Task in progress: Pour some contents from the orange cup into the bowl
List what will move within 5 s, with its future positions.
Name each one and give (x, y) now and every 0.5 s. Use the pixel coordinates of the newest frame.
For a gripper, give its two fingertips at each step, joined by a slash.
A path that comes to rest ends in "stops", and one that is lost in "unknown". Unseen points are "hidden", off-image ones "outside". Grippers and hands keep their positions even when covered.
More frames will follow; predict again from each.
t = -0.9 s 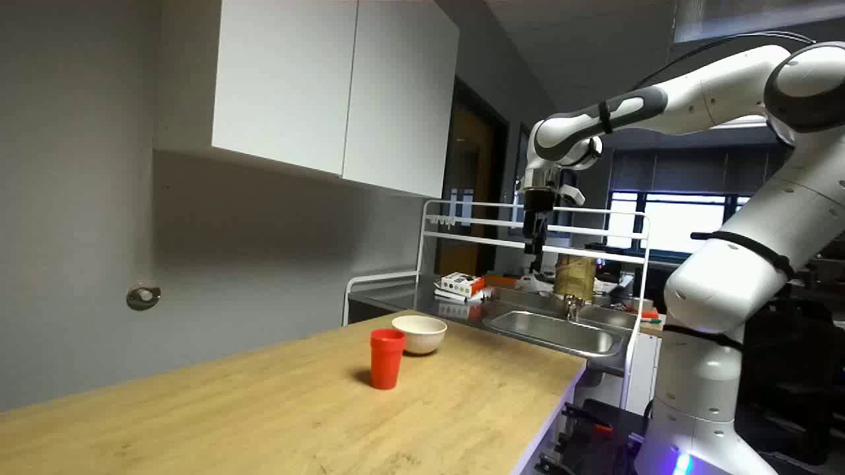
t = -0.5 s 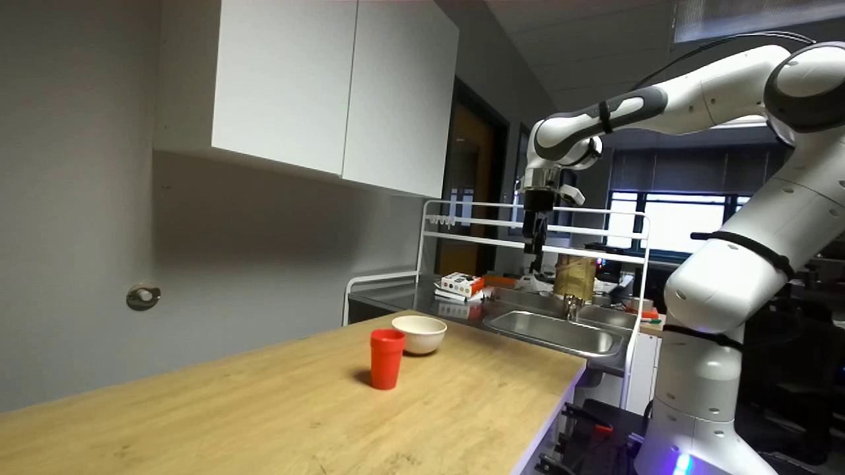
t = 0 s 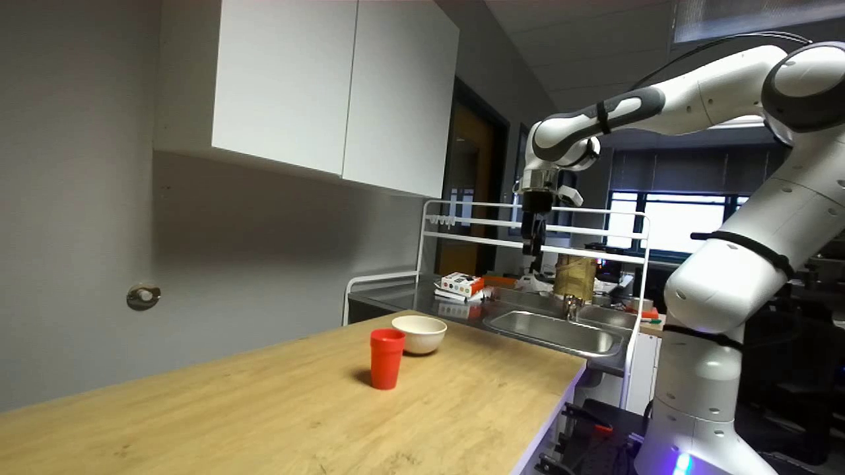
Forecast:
orange plastic cup: (385, 359) (385, 359) (385, 359) (385, 359) (385, 359) (389, 360) (395, 359) (401, 346) (404, 313) (411, 287) (417, 282)
gripper: (536, 256)/(528, 255) (514, 267)/(507, 267) (478, 279)/(473, 284) (439, 305)/(436, 313) (407, 324)/(405, 334) (396, 337)/(394, 347) (393, 350)/(391, 356) (390, 349)/(390, 349) (395, 320)/(395, 320) (412, 278)/(412, 277) (421, 275)/(421, 274)

